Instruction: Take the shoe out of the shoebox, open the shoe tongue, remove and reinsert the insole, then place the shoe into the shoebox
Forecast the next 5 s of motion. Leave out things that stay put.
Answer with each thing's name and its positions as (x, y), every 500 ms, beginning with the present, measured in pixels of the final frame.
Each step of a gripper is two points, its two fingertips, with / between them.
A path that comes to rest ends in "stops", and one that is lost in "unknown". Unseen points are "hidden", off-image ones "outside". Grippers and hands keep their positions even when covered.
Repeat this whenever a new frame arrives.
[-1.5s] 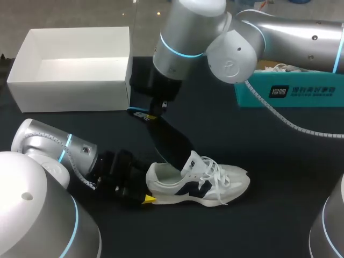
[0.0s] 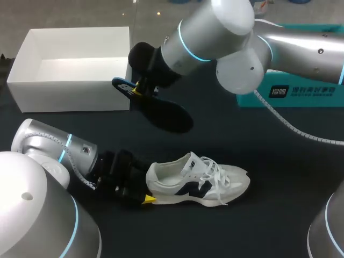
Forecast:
black insole: (154, 106) (156, 102) (158, 98) (162, 96) (165, 96) (162, 91) (160, 89) (167, 87) (171, 80) (171, 76) (171, 75)
robot's right gripper: (135, 91)/(135, 91) (136, 88)/(136, 88) (143, 81)/(143, 81) (151, 79)/(151, 79) (152, 79)/(152, 78) (151, 68)/(151, 67) (153, 68)/(153, 68) (163, 62)/(163, 62) (168, 54)/(168, 53) (165, 50)/(166, 50) (165, 49)/(165, 49)

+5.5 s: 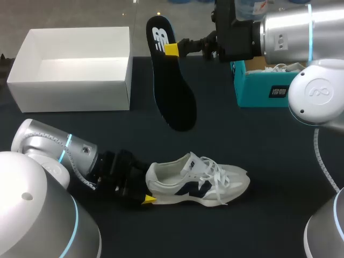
robot's left gripper: (158, 178)/(155, 200) (156, 177)/(152, 200) (150, 174)/(145, 197) (141, 170)/(131, 194) (134, 169)/(123, 194) (136, 157)/(123, 181) (138, 156)/(124, 181) (138, 156)/(124, 181) (138, 156)/(124, 180) stops

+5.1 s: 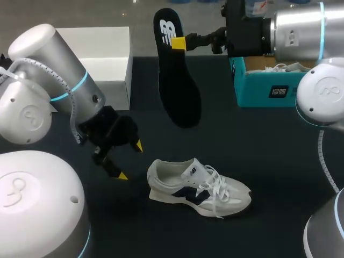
white sneaker: (197, 189) (197, 189) (197, 189) (197, 189) (197, 189) (197, 189) (197, 188) (197, 188) (196, 186) (183, 185) (182, 187)
black insole: (177, 69) (204, 55) (217, 39) stops
robot's left gripper: (138, 153)/(125, 178) (138, 153)/(125, 178) (138, 153)/(125, 178) (154, 148)/(140, 174) (173, 146)/(163, 171) (180, 152)/(171, 176) (182, 158)/(176, 172) (180, 167)/(179, 168) (180, 161)/(179, 163) (176, 155)/(175, 156) (179, 155)/(178, 155)
robot's right gripper: (173, 43)/(173, 43) (201, 27)/(201, 27) (213, 12)/(214, 12) stops

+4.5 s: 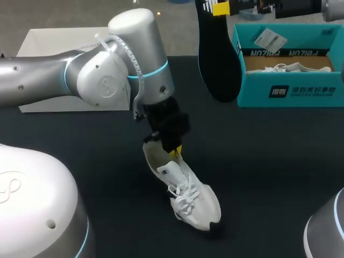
white sneaker: (183, 185) (182, 187) (180, 189) (180, 191) (181, 194) (182, 197) stops
black insole: (217, 38) (217, 38) (217, 38) (220, 39) (226, 40) (232, 41) stops
robot's left gripper: (176, 155)/(175, 156) (179, 155)/(178, 155) (184, 160)/(182, 160) (184, 161)/(182, 161) (187, 163)/(185, 163) (188, 167)/(186, 167) (191, 170)/(189, 170) (202, 166)/(185, 169) (200, 133)/(174, 147) (179, 116)/(157, 138) (164, 114)/(148, 143)
robot's right gripper: (213, 10)/(213, 10) (213, 10)/(213, 10) (213, 10)/(213, 10) (214, 9)/(215, 9) (228, 10)/(228, 9) (231, 12)/(231, 12) stops

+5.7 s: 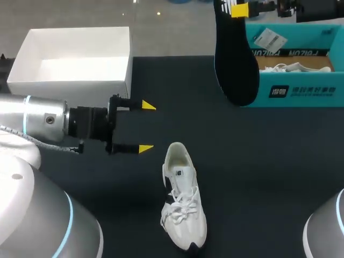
black insole: (234, 41) (234, 41) (234, 41) (234, 41) (234, 41) (234, 41) (234, 41) (234, 41) (233, 48) (229, 68) (224, 94)
robot's left gripper: (154, 111)/(152, 144) (151, 106)/(153, 139) (162, 100)/(161, 133) (178, 92)/(177, 124) (184, 91)/(182, 123) stops
robot's right gripper: (232, 12)/(232, 12) (232, 12)/(232, 12) (232, 12)/(232, 12) (232, 12)/(232, 12) (232, 12)/(232, 12) (232, 12)/(232, 12) (232, 12)/(232, 12) (232, 12)/(232, 12) (233, 13)/(233, 13) (228, 35)/(228, 35) (227, 61)/(228, 62)

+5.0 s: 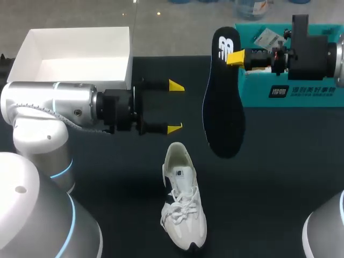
black insole: (224, 94) (219, 117) (217, 121) (208, 119) (198, 116) (192, 115) (190, 117) (188, 119) (186, 122) stops
robot's left gripper: (183, 91)/(182, 123) (183, 91)/(184, 122) (185, 88)/(186, 117) (185, 92)/(186, 119) (188, 94)/(187, 119) (191, 102)/(191, 118) (190, 110)/(190, 112) (188, 113)/(188, 114) stops
robot's right gripper: (227, 61)/(228, 62) (225, 83)/(225, 84) (222, 89)/(222, 89) (207, 86)/(208, 87) (197, 82)/(197, 83) (191, 81)/(191, 82) (190, 81)/(191, 86) (195, 71)/(203, 88) (215, 65)/(229, 74) (223, 65)/(245, 67) (222, 65)/(245, 67)

